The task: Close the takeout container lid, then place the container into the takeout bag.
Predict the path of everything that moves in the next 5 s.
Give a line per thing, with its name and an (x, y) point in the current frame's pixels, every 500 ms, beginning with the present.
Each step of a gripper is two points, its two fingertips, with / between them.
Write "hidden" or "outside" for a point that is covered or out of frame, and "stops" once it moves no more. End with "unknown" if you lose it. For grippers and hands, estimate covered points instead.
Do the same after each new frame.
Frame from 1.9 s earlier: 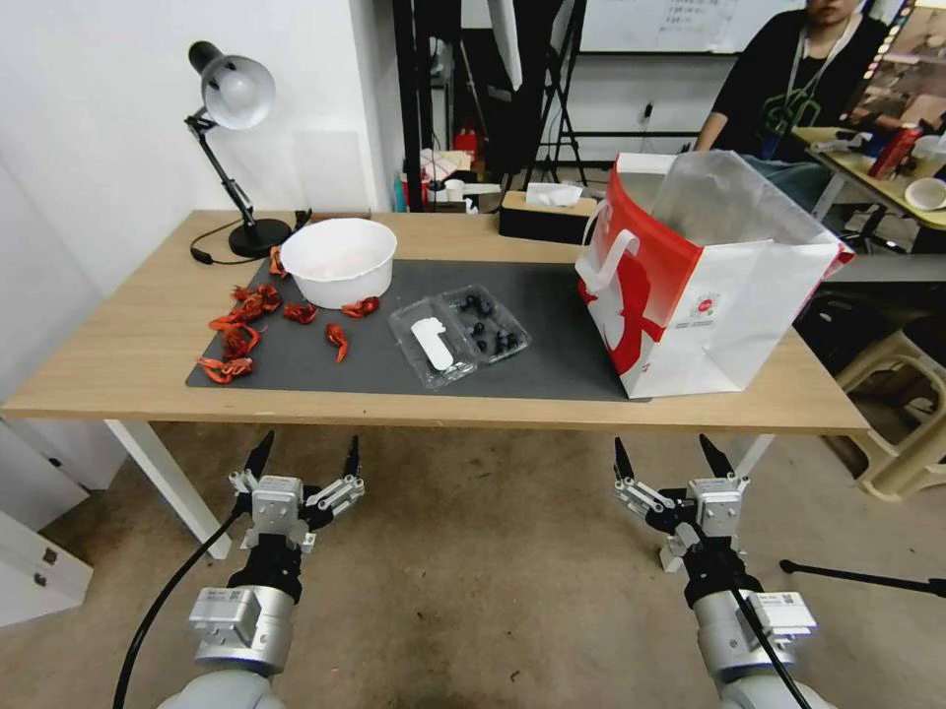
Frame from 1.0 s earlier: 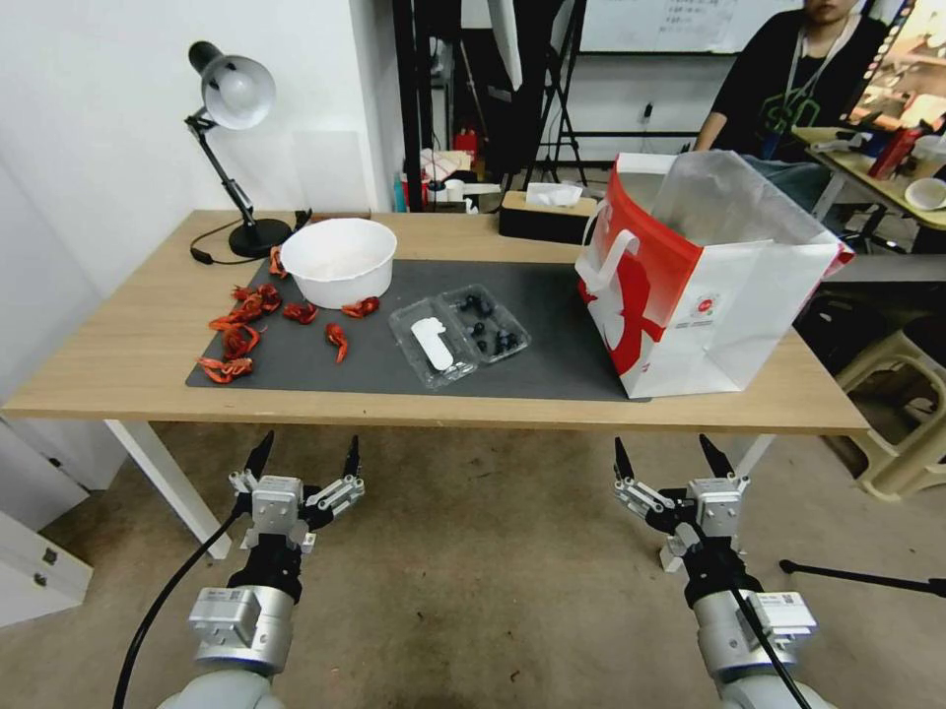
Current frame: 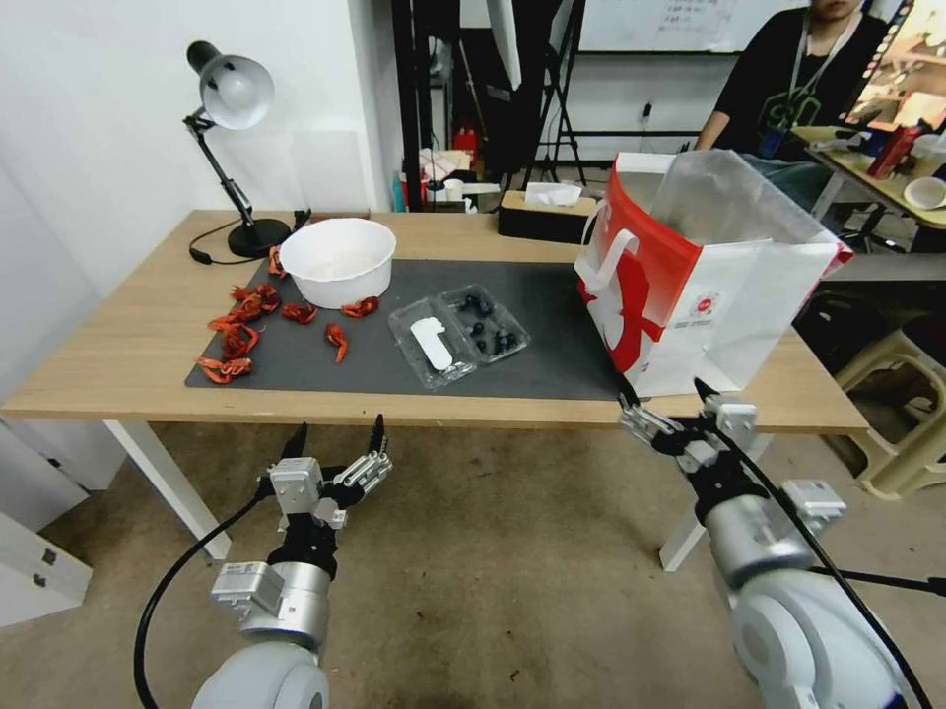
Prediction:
clear plastic container of blueberries: (460, 335) (460, 335) (460, 335) (460, 335) (460, 335) (460, 335) (460, 335) (469, 326) (473, 321) stops
robot's left gripper: (309, 426)/(381, 417) (300, 429)/(373, 418) (294, 432)/(367, 421) stops
robot's right gripper: (692, 378)/(619, 375) (623, 352)/(559, 353) (585, 316)/(526, 316) (568, 318)/(512, 323) (570, 324)/(514, 330) (575, 326)/(519, 331) (580, 328)/(523, 333) (582, 337)/(526, 341) (578, 340)/(521, 344) (575, 310)/(513, 311) (642, 307)/(563, 318)

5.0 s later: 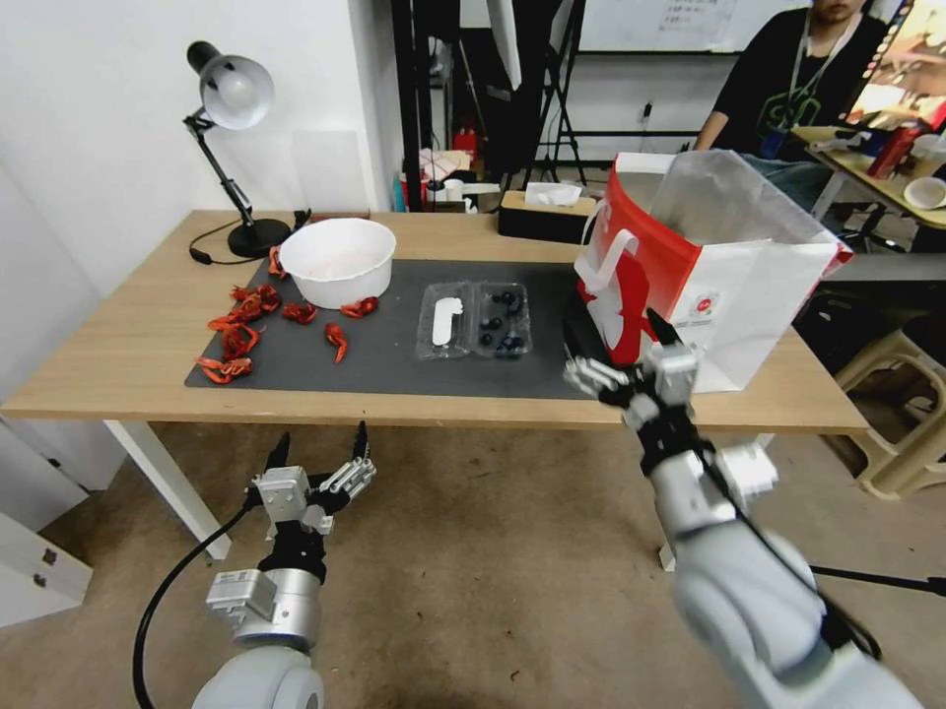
clear plastic container of blueberries: (475, 321) (475, 321) (475, 321) (475, 321) (475, 321) (475, 321) (475, 321) (475, 321) (473, 315) (488, 310) (495, 310)
robot's left gripper: (292, 436)/(364, 424) (291, 436)/(363, 424) (299, 426)/(369, 416) (366, 396)/(408, 369) (440, 385)/(451, 333) (469, 369)/(481, 316) (461, 367)/(473, 316) (452, 360)/(464, 310) (442, 335)/(468, 295) (458, 306)/(487, 268) (488, 297)/(499, 267)
robot's right gripper: (642, 307)/(563, 318) (664, 416)/(579, 421) (655, 428)/(572, 431) (654, 428)/(572, 431) (664, 434)/(581, 435) (679, 434)/(595, 433) (688, 431)/(603, 428) stops

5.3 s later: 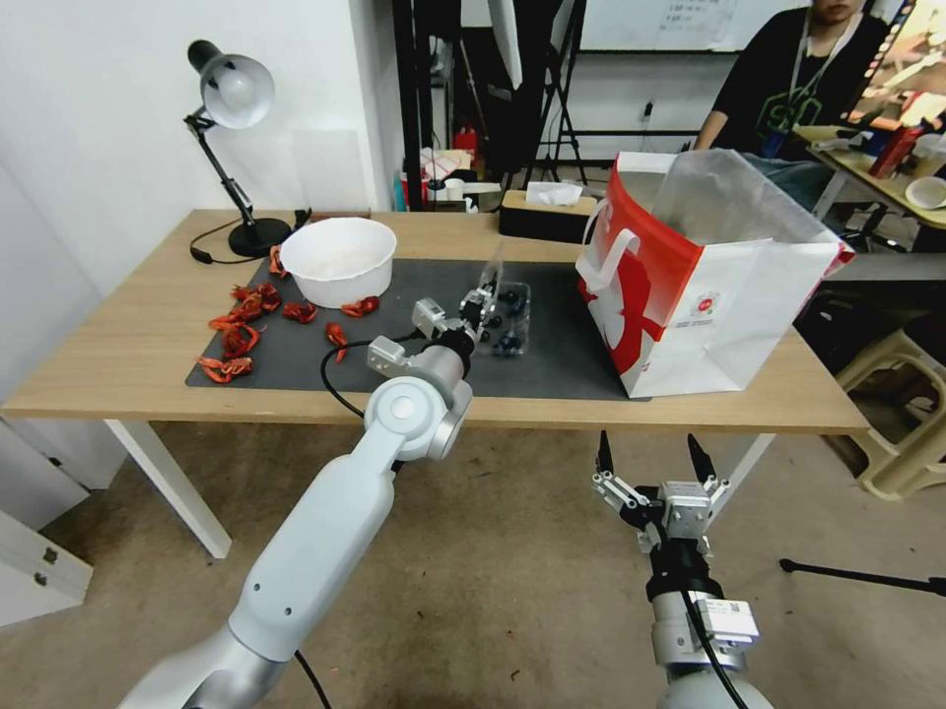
robot's left gripper: (494, 301)/(498, 287) (507, 314)/(507, 313) (509, 332)/(509, 332) (509, 334)/(510, 334) (507, 334)/(507, 334) (503, 333)/(503, 332) (501, 331)/(501, 331) (500, 332)/(500, 331) (474, 316)/(474, 316) (386, 311)/(406, 308) (303, 357)/(364, 357)
robot's right gripper: (688, 437)/(604, 434) (688, 436)/(604, 433) (690, 423)/(608, 419) (670, 376)/(601, 366) (606, 346)/(554, 326) (561, 324)/(514, 303) (532, 325)/(502, 312) (517, 322)/(513, 321) (516, 323)/(516, 323) stops

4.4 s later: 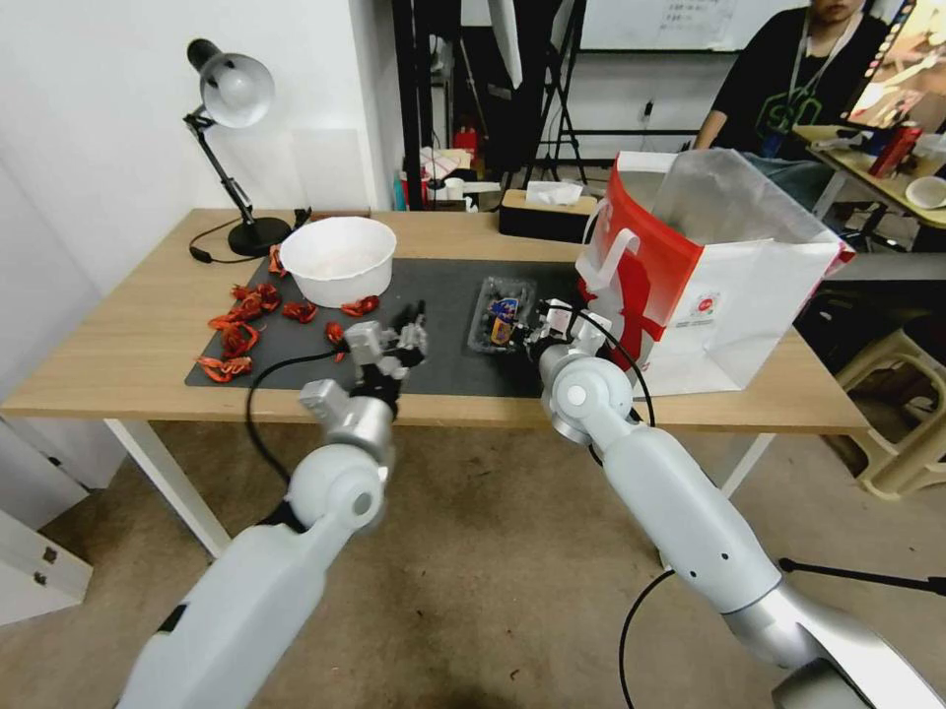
clear plastic container of blueberries: (503, 316) (503, 316) (504, 316) (508, 273) (513, 230) (659, 148) hidden hidden hidden hidden hidden
robot's left gripper: (404, 307)/(417, 304) (322, 347)/(374, 346) (273, 404)/(342, 403) (270, 426)/(339, 423) stops
robot's right gripper: (515, 322)/(515, 322) (521, 321)/(521, 321) (518, 321)/(517, 321) (514, 307)/(514, 306) (542, 214)/(542, 214) (707, 107)/(707, 107) (745, 184)/(735, 176) (762, 133)/(731, 99) (660, 209)/(593, 224) (650, 321)/(575, 340) (666, 396)/(588, 405)

